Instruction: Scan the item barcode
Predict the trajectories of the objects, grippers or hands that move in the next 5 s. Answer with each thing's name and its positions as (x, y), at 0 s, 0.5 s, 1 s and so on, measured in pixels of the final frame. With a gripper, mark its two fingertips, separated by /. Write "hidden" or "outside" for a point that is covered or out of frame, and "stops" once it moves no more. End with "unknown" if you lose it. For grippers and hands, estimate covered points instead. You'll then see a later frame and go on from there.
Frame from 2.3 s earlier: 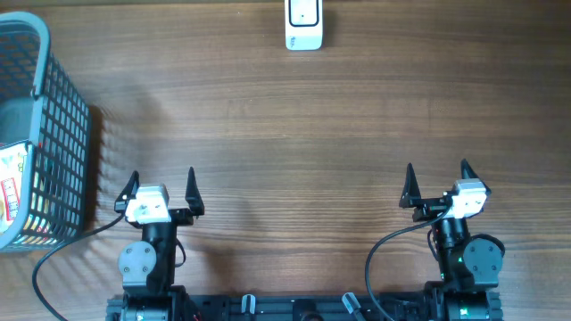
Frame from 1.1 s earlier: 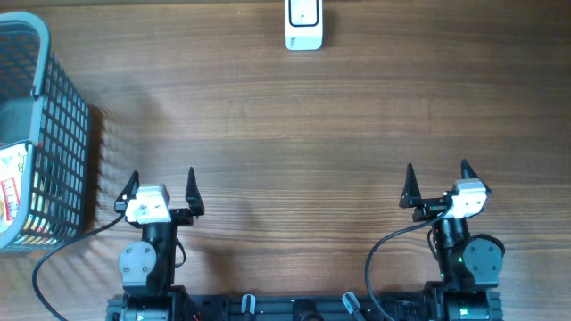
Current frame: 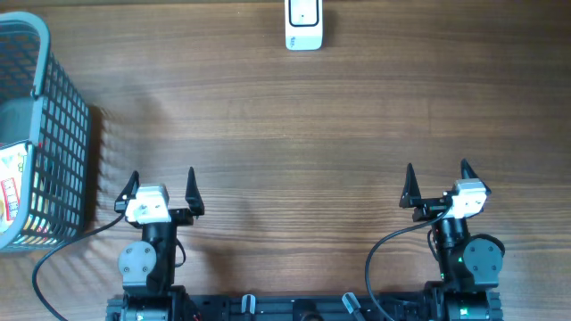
robot's left gripper: (139, 172)/(188, 169) (139, 172)/(188, 169) (139, 172)/(188, 169) (139, 172)/(188, 169) (139, 172)/(188, 169) (139, 172)/(188, 169) (139, 172)/(188, 169) (139, 172)/(188, 169) (139, 172)/(188, 169) (139, 172)/(188, 169) (213, 174)/(245, 215)

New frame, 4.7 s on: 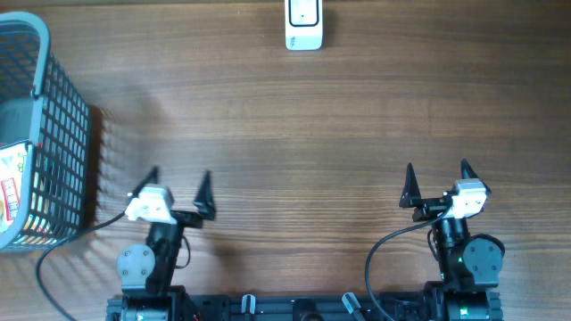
cream snack bag with blue edges: (18, 187) hidden hidden (18, 187) (18, 187) (18, 187) (17, 186) (12, 182) (8, 177) (4, 154) (48, 105)
robot's left gripper: (162, 167)/(207, 171) (201, 171)/(237, 217) (59, 44)/(135, 44) outside outside outside/(26, 134) outside/(39, 150) (1, 183)/(40, 153) (20, 166)/(20, 166) outside outside

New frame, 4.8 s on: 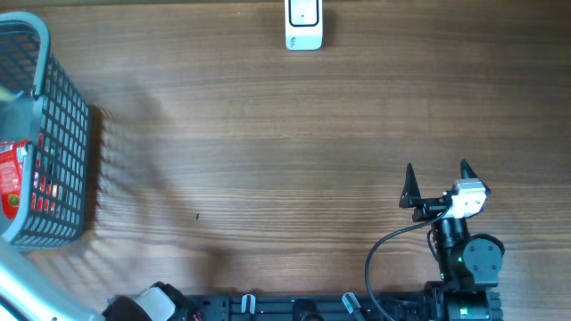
cream snack bag with blue edges: (2, 93) (118, 123) (204, 156) (237, 160) (255, 154) stops
red pouch: (19, 176) (19, 176) (19, 176) (19, 176) (19, 176) (19, 176) (19, 176) (19, 176) (19, 176) (12, 172) (10, 103)
robot's left gripper: outside (147, 33)/(147, 33) (212, 119)/(212, 119) (260, 122)/(263, 122) (197, 60)/(236, 51) outside (4, 168)/(35, 132) (17, 184)/(47, 157) (21, 179)/(44, 159) (27, 174)/(27, 174) outside

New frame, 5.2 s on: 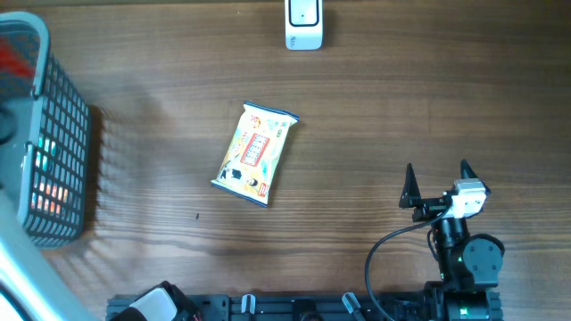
red pouch: (11, 59) (207, 105) (251, 117) (258, 122) (263, 125) stops
robot's left gripper: outside (231, 92)/(231, 92) (269, 124)/(285, 124) (207, 59)/(255, 53) outside outside/(30, 133) (32, 164)/(64, 147) (38, 153)/(59, 146) (45, 157)/(45, 157) outside (184, 49)/(184, 49)

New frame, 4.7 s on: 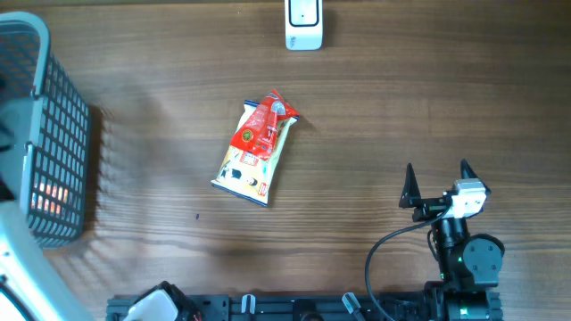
small orange packet: (51, 197) (51, 197) hidden (51, 197) (51, 197) (48, 193) (45, 187) hidden (220, 99) (305, 145) (310, 144)
robot's left gripper: outside (259, 88)/(259, 88) (190, 57)/(240, 57) outside (20, 201)/(50, 163) (48, 214)/(74, 179) (45, 185)/(46, 183) outside (258, 94)/(260, 93) (289, 134)/(322, 132) (164, 83)/(213, 59)

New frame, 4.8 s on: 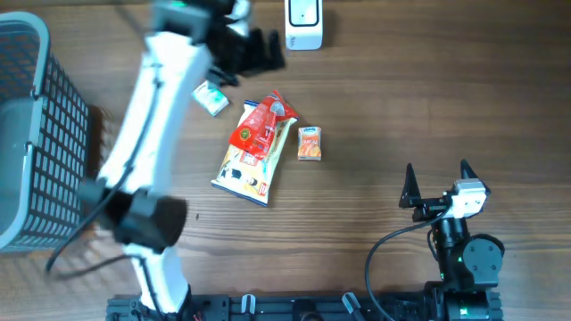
robot's left gripper: (238, 78)/(283, 65) (131, 119)/(185, 95) (139, 223)/(187, 202) (141, 229)/(188, 208) (141, 224)/(188, 203) stops
robot's right gripper: (410, 165)/(460, 161) (410, 165)/(460, 161) (410, 165)/(460, 161) (410, 165)/(460, 161) (410, 165)/(461, 161) (391, 191)/(409, 163) (379, 163)/(412, 146) (303, 186)/(326, 171) (294, 152)/(322, 150) (303, 148)/(337, 152) (301, 155)/(334, 162)

